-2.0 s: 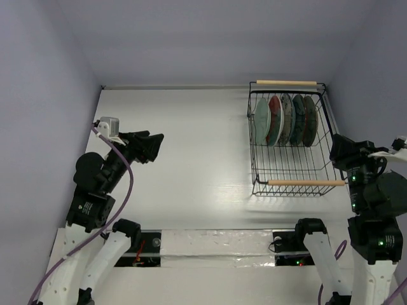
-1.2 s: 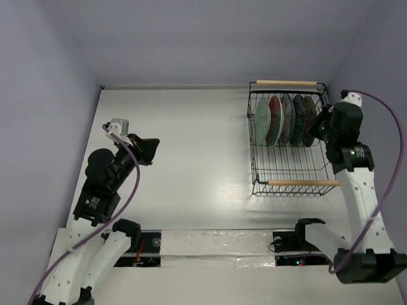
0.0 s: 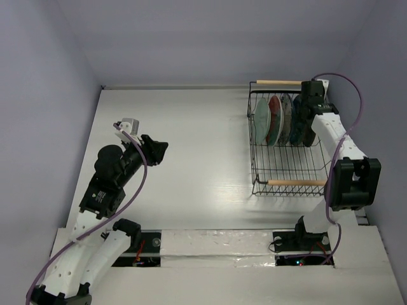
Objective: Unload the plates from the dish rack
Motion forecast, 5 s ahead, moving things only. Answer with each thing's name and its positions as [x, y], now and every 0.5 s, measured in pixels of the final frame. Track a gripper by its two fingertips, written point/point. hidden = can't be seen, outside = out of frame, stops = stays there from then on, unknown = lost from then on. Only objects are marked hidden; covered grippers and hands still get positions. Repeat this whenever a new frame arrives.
dark teal plate: [298, 119] [298, 118] [314, 90] [261, 88] [187, 127] [179, 141] [181, 146] stops
left gripper: [168, 143]/[149, 135] [169, 144]/[148, 136] [169, 144]/[148, 136] [165, 142]/[145, 135] [160, 139]/[141, 135] [160, 139]/[141, 135] [160, 139]/[141, 135] [159, 139]/[140, 135] [155, 139]/[136, 135] stops
right gripper: [297, 114]/[305, 113] [297, 109]/[301, 109] [315, 97]/[319, 97] [275, 95]/[278, 98] [202, 124]/[204, 128] [193, 139]/[196, 143] [197, 149]/[201, 153] [206, 139]/[217, 143] [263, 112]/[276, 114] [279, 113]/[292, 113] [286, 114]/[290, 114]

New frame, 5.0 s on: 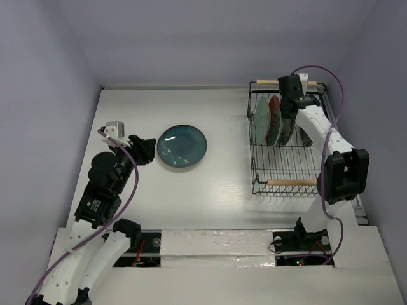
white plate with blue floral rim: [287, 119] [289, 116] [308, 91] [240, 88] [190, 125] [177, 136] [181, 142] [184, 145] stops
left gripper: [156, 139]/[136, 135] [156, 139]/[136, 135] [158, 139]/[139, 135] [156, 139]/[137, 135] [154, 139]/[134, 136] [154, 139]/[134, 137] [154, 139]/[134, 137] [154, 139]/[133, 137] [149, 139]/[128, 138] [150, 139]/[129, 138] [153, 139]/[132, 138]
right gripper: [286, 114]/[290, 114] [288, 110]/[291, 110] [309, 98]/[313, 98] [258, 94]/[261, 99] [207, 124]/[210, 127] [194, 135]/[197, 138] [193, 142]/[199, 147] [196, 148]/[206, 151] [241, 109]/[245, 123] [280, 110]/[294, 115] [273, 111]/[285, 114]

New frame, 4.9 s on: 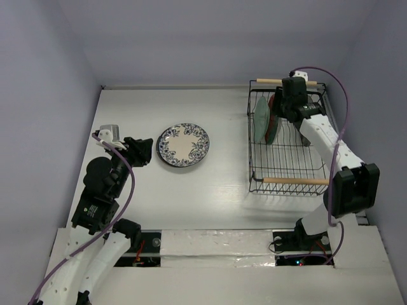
red plate with turquoise flower: [273, 119] [275, 119] [275, 119] [292, 109] [282, 95] [219, 111] [182, 132] [180, 140] [181, 145] stops
right gripper: [273, 111]/[285, 114] [275, 111]/[283, 112] [275, 111]/[279, 111] [291, 106]/[295, 107] [294, 95]/[297, 100] [238, 104]/[242, 111] [199, 122]/[203, 126] [196, 134]/[201, 138] [194, 143]/[203, 148] [209, 138]/[218, 142] [247, 125]/[257, 127]

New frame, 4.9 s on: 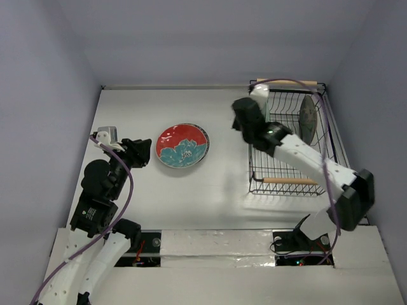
grey plate with reindeer: [308, 121] [308, 121] [307, 120] [310, 118] [301, 106] [241, 119] [183, 133] [180, 140] [181, 145] stops
right gripper: [233, 127]/[242, 130] [284, 119]/[297, 120] [300, 114]/[309, 115] [306, 112]/[311, 113] [306, 107]/[310, 108] [249, 114]/[253, 117] [195, 123]/[199, 126] [190, 131]/[198, 136] [189, 139]/[200, 144] [201, 140]/[213, 141] [233, 123]/[245, 125]

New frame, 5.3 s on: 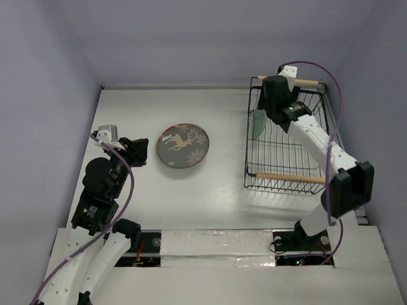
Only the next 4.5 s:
mint green plate with flower: [260, 117] [260, 117] [265, 119] [276, 98] [212, 105] [180, 137] [182, 144] stops
left gripper: [148, 139]/[127, 138] [148, 139]/[127, 138] [149, 139]/[127, 138] [151, 139]/[130, 138] [153, 139]/[132, 138] [153, 139]/[132, 138] [153, 139]/[132, 138] [152, 135]/[130, 135] [151, 131]/[127, 132] [149, 128]/[125, 129]
right gripper: [258, 109]/[272, 112] [259, 113]/[266, 114] [264, 113]/[268, 113] [280, 102]/[284, 103] [227, 104]/[230, 109] [193, 132]/[197, 136] [190, 139]/[201, 146] [226, 134]/[241, 139] [272, 125]/[289, 129] [304, 121]/[322, 124]

